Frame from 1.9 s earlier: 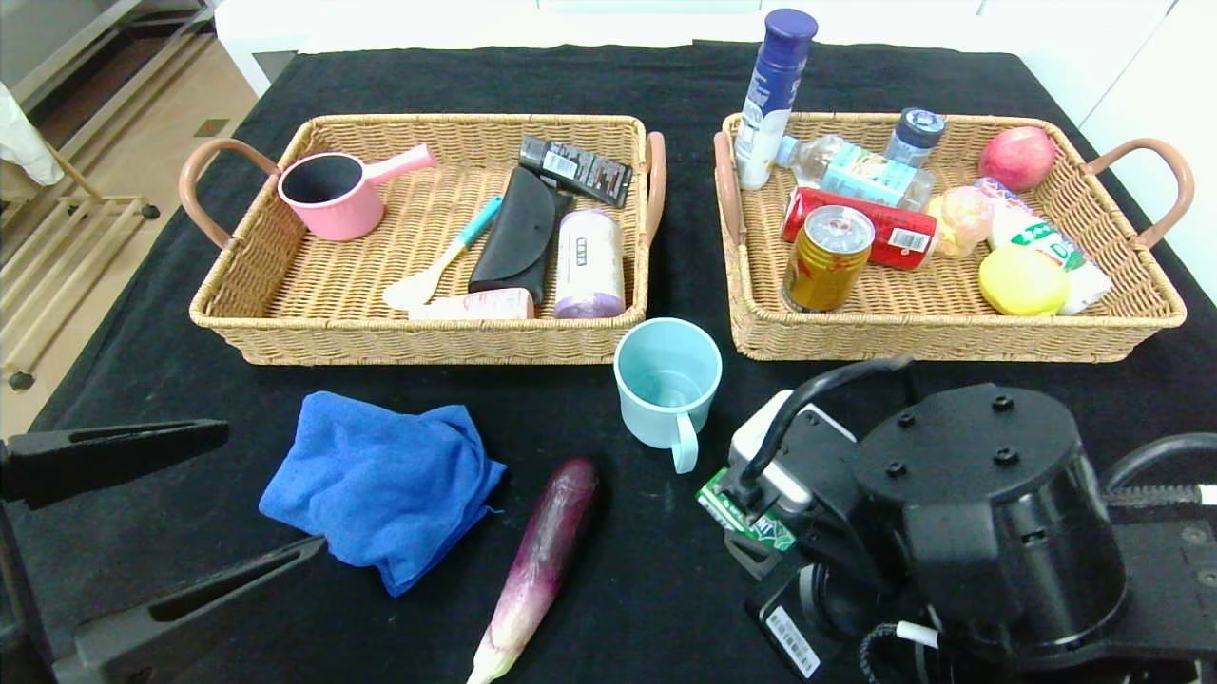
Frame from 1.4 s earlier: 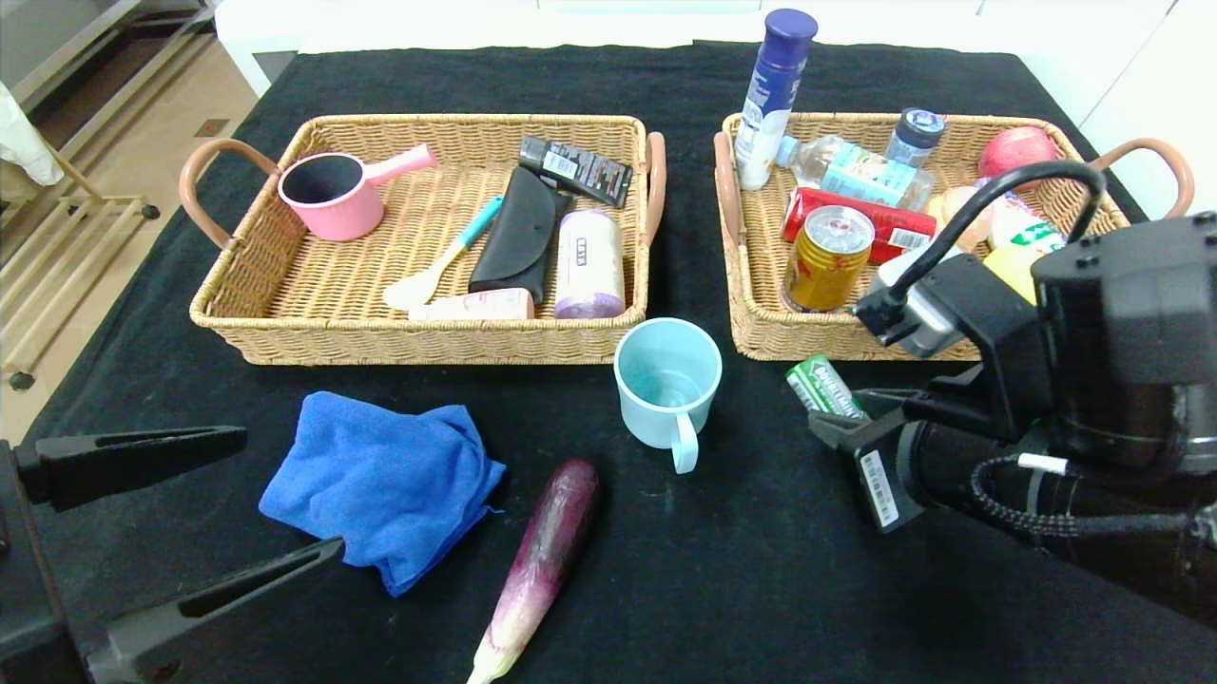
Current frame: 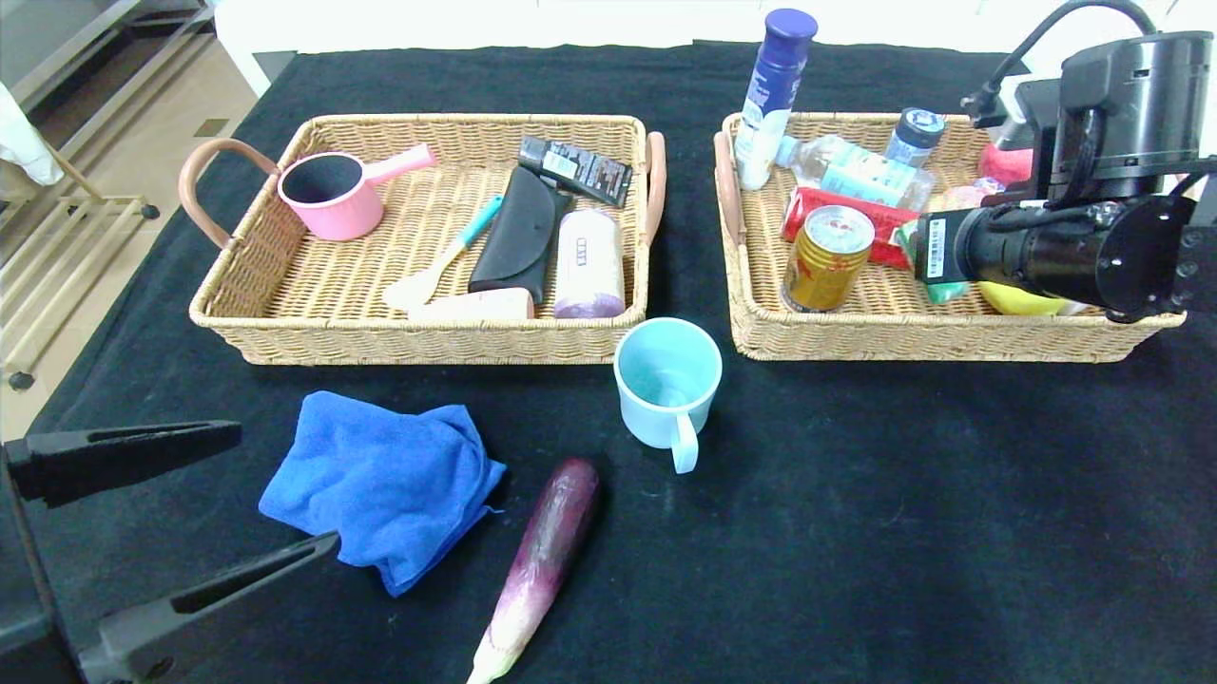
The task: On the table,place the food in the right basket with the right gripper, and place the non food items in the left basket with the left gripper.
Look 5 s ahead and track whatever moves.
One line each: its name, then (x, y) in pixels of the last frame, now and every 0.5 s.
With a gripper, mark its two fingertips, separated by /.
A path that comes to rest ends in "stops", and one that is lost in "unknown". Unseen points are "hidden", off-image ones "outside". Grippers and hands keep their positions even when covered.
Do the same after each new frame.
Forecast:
green gum pack: (930, 262) (920, 292) (915, 306) stops
left gripper: (241, 431)/(340, 540) (241, 431)/(340, 541) (240, 432)/(339, 542) (232, 433)/(330, 543) (222, 438)/(323, 543) (239, 445)/(336, 537) (307, 445)/(373, 517) (374, 446)/(411, 498) (419, 451)/(439, 491) (426, 463)/(442, 495) (425, 471)/(434, 492)
right gripper: (920, 232)/(901, 251) (910, 227)/(894, 250) (899, 239)/(880, 262) (956, 312)/(906, 357) (1017, 404)/(970, 508) (1033, 459)/(1017, 612) (1034, 458)/(1015, 607) (1036, 457)/(1013, 602) (1038, 455)/(1012, 595) stops

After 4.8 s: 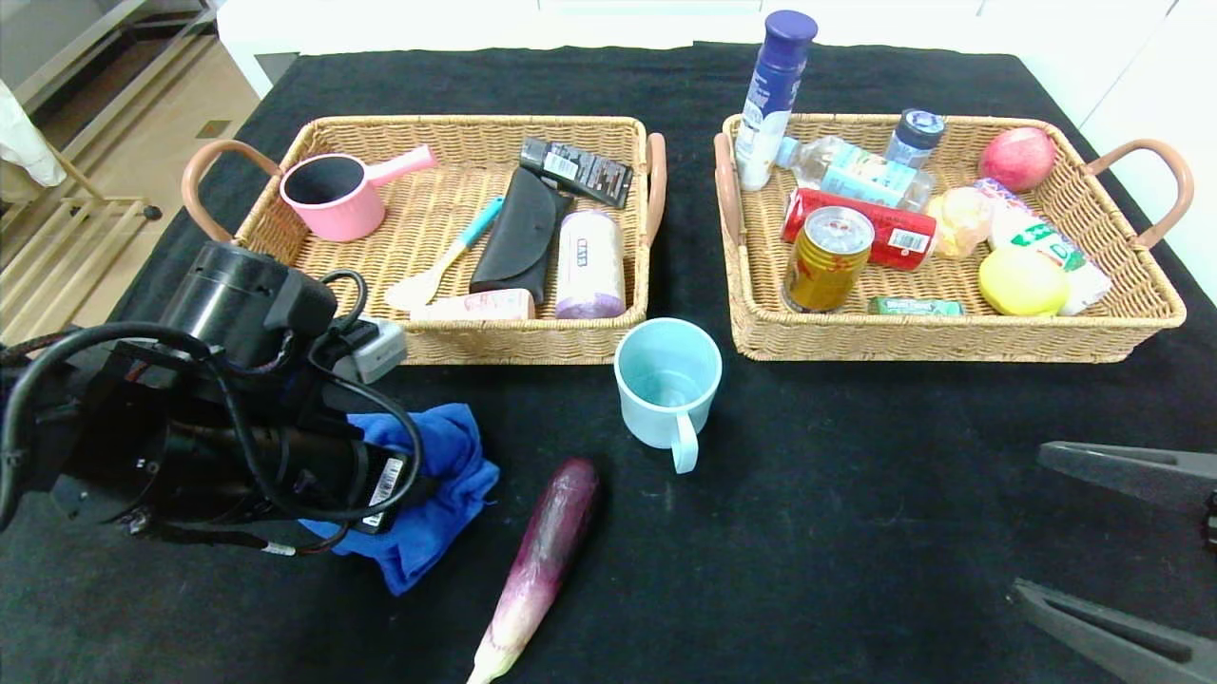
blue cloth: (390, 488) (392, 488) (394, 488) (382, 479) (351, 435) (324, 345) (342, 222) (390, 178) (422, 177) (443, 191) (463, 224)
left gripper: (426, 469)/(435, 492) (424, 474)/(431, 491) (422, 479)/(426, 490) (395, 462)/(398, 473) (355, 419)/(356, 430) (326, 331)/(326, 342) (339, 209)/(339, 220) (389, 167)/(389, 178) (425, 166)/(425, 177) (450, 170)/(450, 182) (463, 163)/(470, 182)

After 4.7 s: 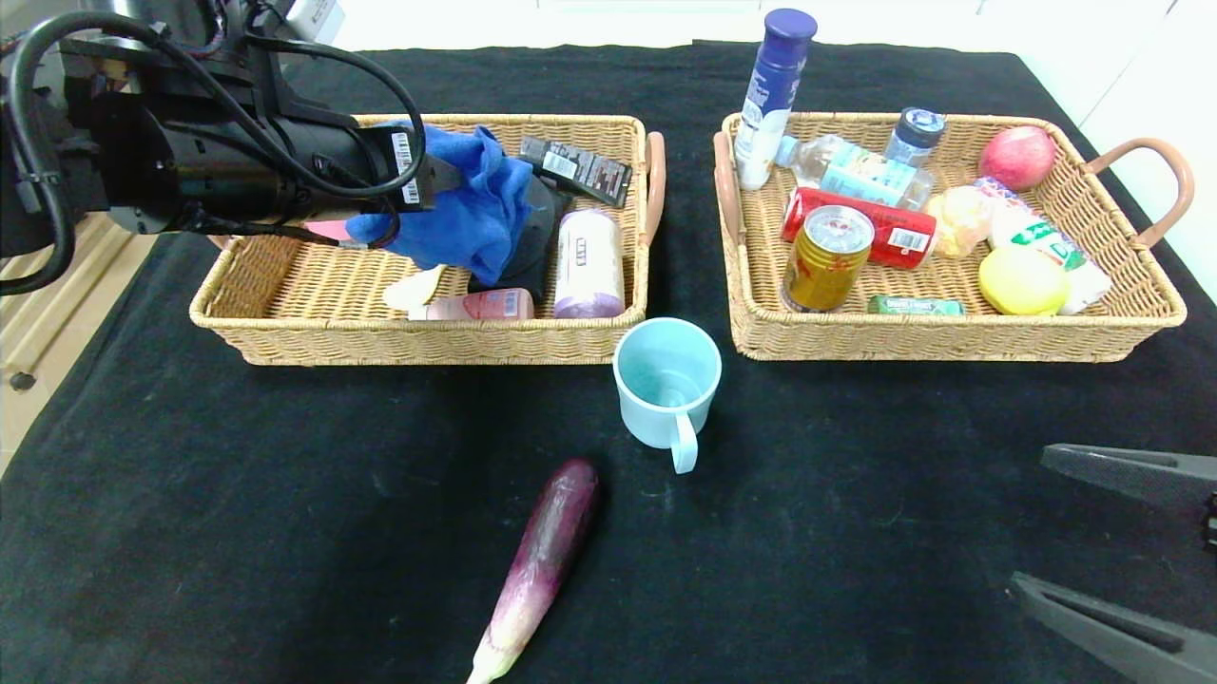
blue cloth: (451, 200) (470, 236) stops
left gripper: (460, 171)/(460, 182) (469, 164)/(481, 188) (495, 187)/(506, 213) (569, 250)/(575, 277) (649, 308)/(651, 336) (682, 332)/(690, 367) (674, 339)/(697, 372) (664, 347)/(701, 380) (654, 354)/(700, 387) (665, 368)/(687, 384) (669, 372)/(685, 384)

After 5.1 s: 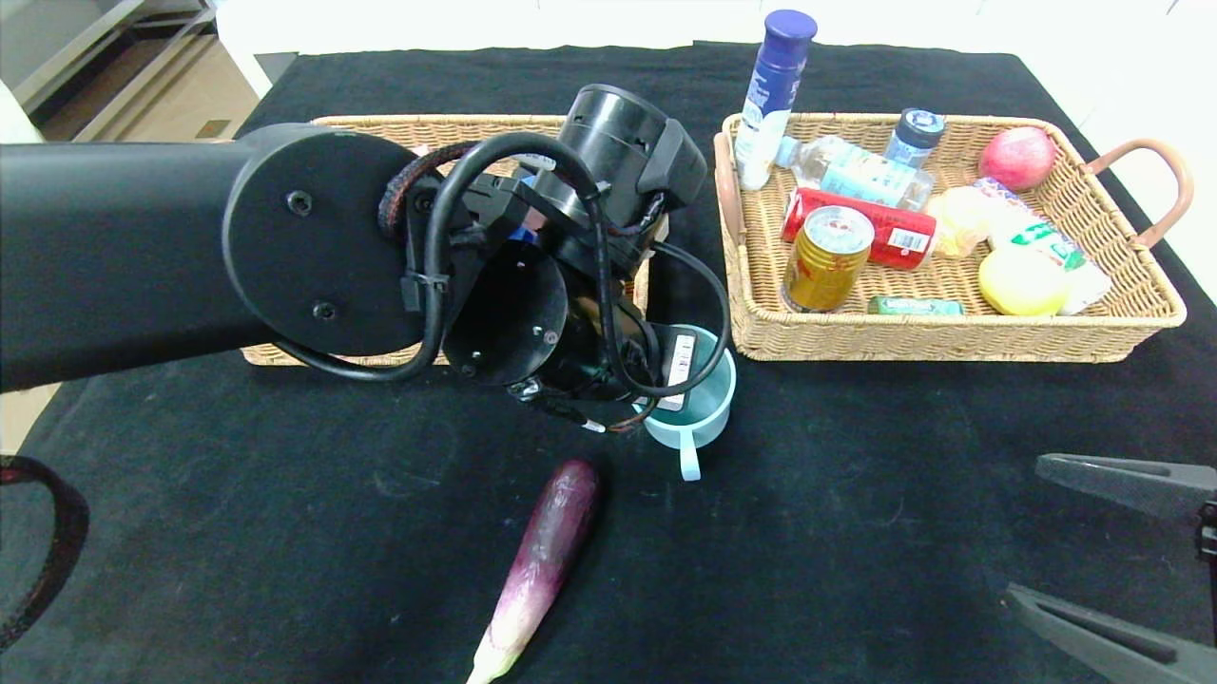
light blue mug: (683, 391) (678, 393) (638, 349) (580, 282) (521, 216) (436, 196) (346, 182) (313, 191) (313, 210) (320, 231) (319, 236)
left gripper: (669, 372)/(685, 384) (665, 374)/(680, 385) (620, 329)/(633, 342) (554, 262)/(564, 276) (488, 195)/(496, 210) (402, 178)/(410, 193) (314, 168)/(322, 184) (284, 176)/(291, 192) (292, 181)/(305, 198) (309, 184)/(328, 202) (339, 208)/(357, 232)

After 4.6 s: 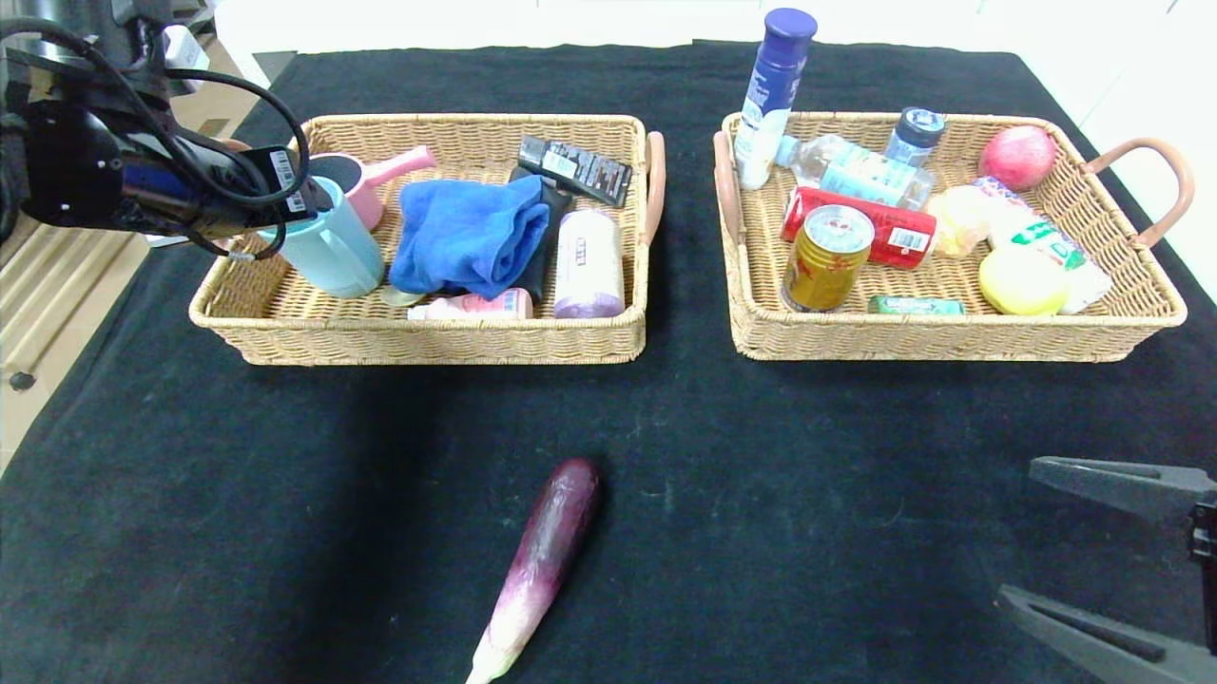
purple eggplant: (538, 566) (538, 566) (538, 566) (538, 566) (538, 566) (537, 566) (536, 566) (534, 566) (534, 566) (541, 547) (643, 489)
left gripper: (312, 184)/(333, 203) (346, 214)/(364, 239) (405, 289)/(419, 318) (505, 439)/(518, 473) (542, 516)/(579, 548) (540, 535)/(591, 562) (534, 539)/(584, 565) (527, 543)/(577, 568) (525, 545)/(572, 568) (527, 527)/(576, 550) (623, 460)/(680, 474)
right gripper: (1029, 467)/(998, 595) (1031, 465)/(1000, 591) (1033, 465)/(1000, 590) (1033, 467)/(1000, 592) (1031, 467)/(999, 595) (1032, 467)/(999, 595) (1033, 465)/(1001, 593) (1034, 464)/(1002, 591) (1034, 464)/(1002, 591) (1054, 446)/(1022, 575) (1098, 425)/(1059, 549)

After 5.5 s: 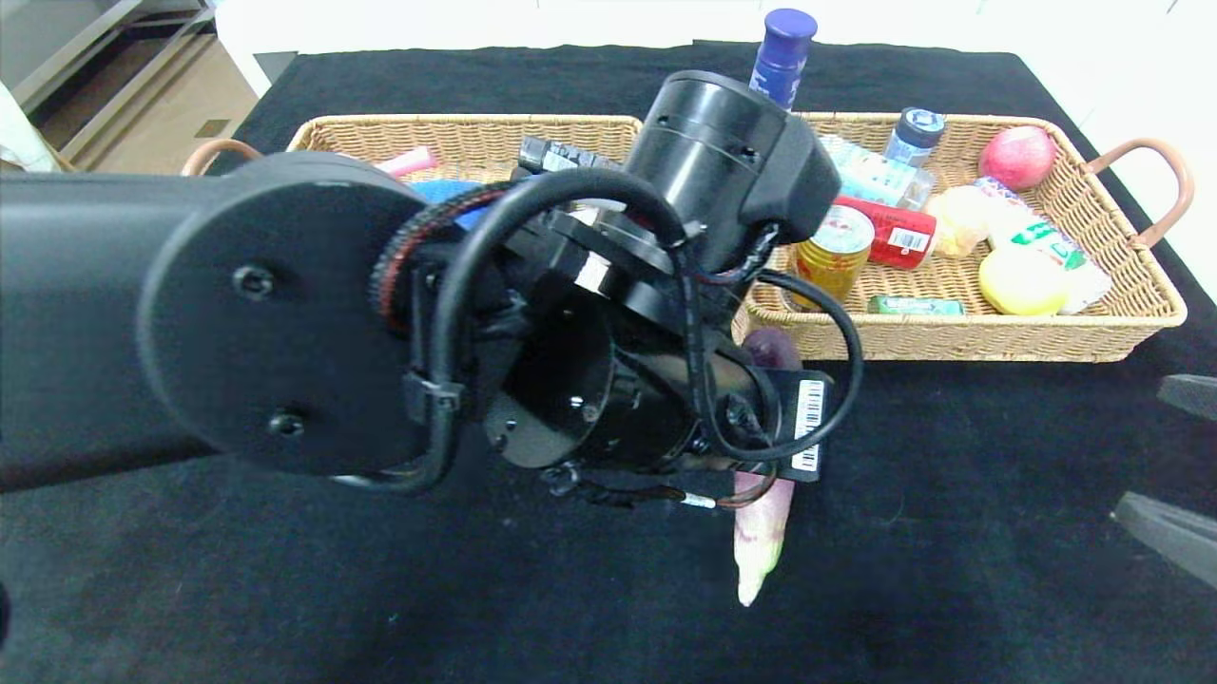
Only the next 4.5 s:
purple eggplant: (764, 458) (822, 497) (827, 509) (848, 521) stops
left gripper: (745, 422)/(806, 429) (799, 466)/(858, 476) (804, 479)/(861, 488) (803, 478)/(898, 496) (804, 473)/(899, 500) (707, 483)/(802, 541) (610, 494)/(705, 581) (518, 503)/(614, 618) (508, 488)/(603, 595) (508, 490)/(605, 595)
right gripper: (1160, 388)/(1114, 507) (1180, 384)/(1136, 503) (1164, 388)/(1112, 500) (1161, 391)/(1109, 503) (1171, 384)/(1122, 498) (1143, 395)/(1093, 499) (1114, 406)/(1065, 500) (1088, 416)/(1037, 500) (1088, 422)/(1012, 477) (999, 425)/(896, 464)

